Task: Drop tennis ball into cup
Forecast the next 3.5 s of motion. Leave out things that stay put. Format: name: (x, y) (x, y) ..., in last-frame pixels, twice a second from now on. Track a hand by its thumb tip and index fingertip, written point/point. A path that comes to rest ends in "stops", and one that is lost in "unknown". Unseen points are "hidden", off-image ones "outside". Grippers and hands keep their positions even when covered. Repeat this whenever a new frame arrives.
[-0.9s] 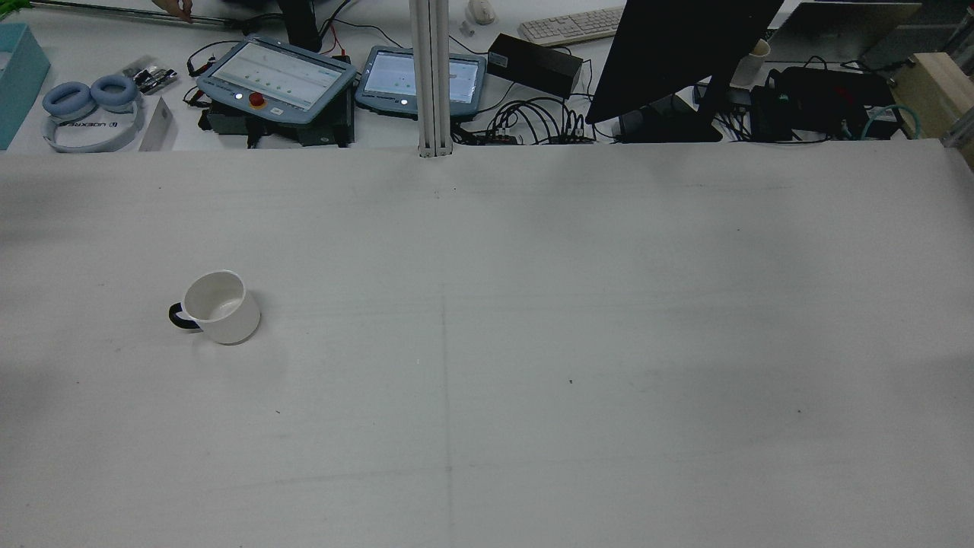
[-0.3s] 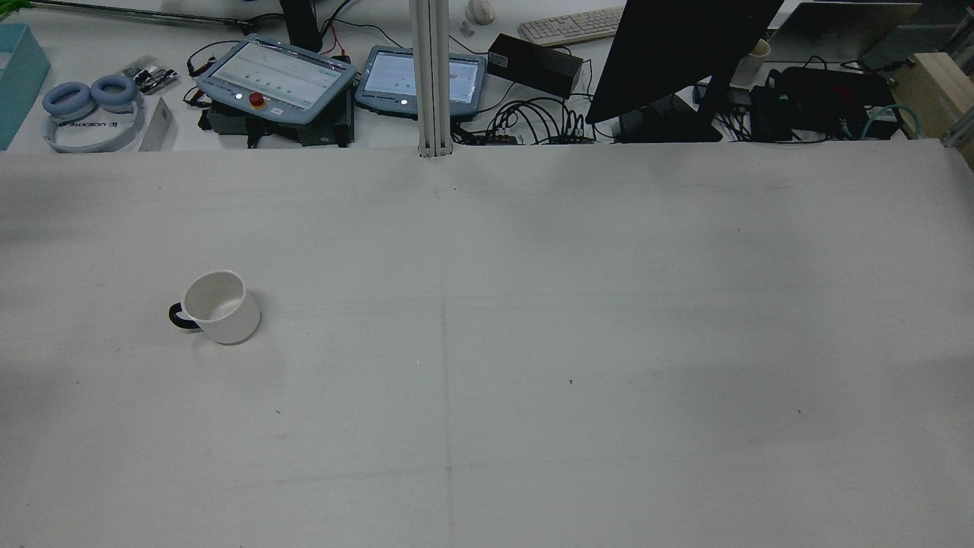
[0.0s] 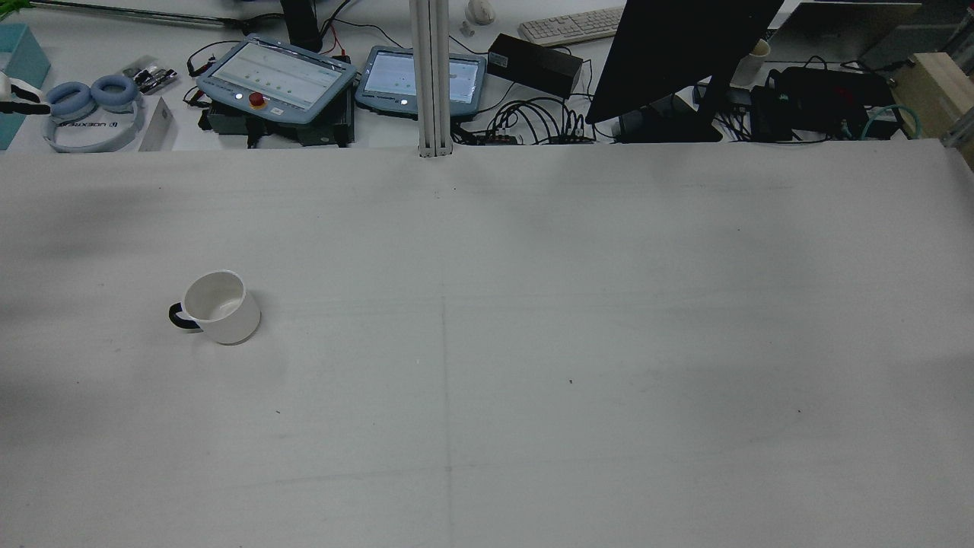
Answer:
yellow tennis ball: hidden (147, 192) (197, 232) (198, 243) (211, 283) (219, 305) stops
five-fingered robot hand: outside (162, 218)/(195, 128) (209, 258)/(245, 171) (222, 256)/(245, 171) (211, 265)/(233, 174) (199, 260)/(219, 169) outside outside

